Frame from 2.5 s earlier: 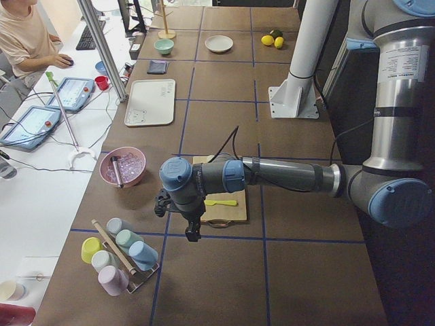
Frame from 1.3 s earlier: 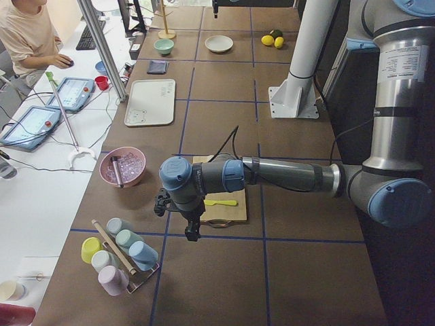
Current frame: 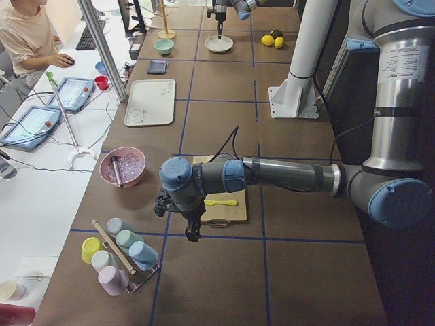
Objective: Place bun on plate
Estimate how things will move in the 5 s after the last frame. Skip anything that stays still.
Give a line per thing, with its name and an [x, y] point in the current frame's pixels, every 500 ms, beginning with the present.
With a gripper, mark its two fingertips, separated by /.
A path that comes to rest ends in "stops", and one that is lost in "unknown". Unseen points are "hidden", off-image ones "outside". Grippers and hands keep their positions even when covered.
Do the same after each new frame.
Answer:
cream round plate: [219, 43] [215, 49] [207, 54] [205, 74] [212, 93] [215, 99] stops
robot's left gripper: [198, 237]/[203, 213] [198, 237]/[203, 212] [198, 237]/[203, 212] [198, 237]/[203, 212] [198, 237]/[203, 213] [199, 238]/[203, 213] [196, 235]/[202, 211] [195, 233]/[201, 210] [184, 228]/[192, 205] [177, 219]/[187, 197] [187, 193]/[194, 174]
robot's right gripper: [220, 39]/[220, 38] [214, 41]/[214, 41] [205, 49]/[205, 49] [204, 68]/[204, 68] [212, 85]/[212, 84] [215, 89]/[215, 88] [205, 68]/[206, 61] [191, 31]/[189, 24] [201, 6]/outside [220, 1]/outside [222, 2]/outside

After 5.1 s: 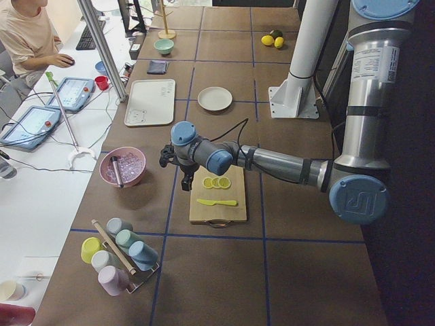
small white bun: hidden hidden hidden [213, 160] [214, 138] [215, 116] [216, 99] [217, 101] hidden hidden hidden
robot's left gripper: [189, 190]/[195, 172] [205, 170]/[208, 154] [212, 168]/[215, 153] [213, 167]/[215, 159] [209, 143]/[210, 140] [214, 110]/[213, 107] [216, 102]/[215, 99] [219, 104]/[218, 96] [217, 106]/[217, 95] [207, 127]/[213, 114] [190, 180]/[201, 162]

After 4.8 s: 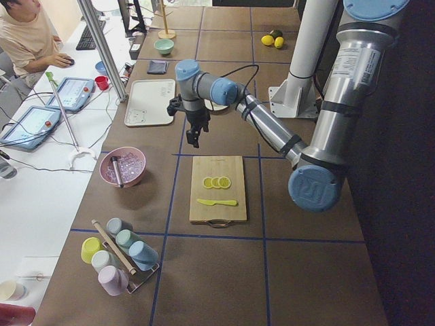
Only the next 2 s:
robot's left gripper: [197, 149]/[206, 134] [190, 216]/[201, 195] [193, 245]/[204, 221] [193, 249]/[203, 225] [196, 252]/[205, 227]

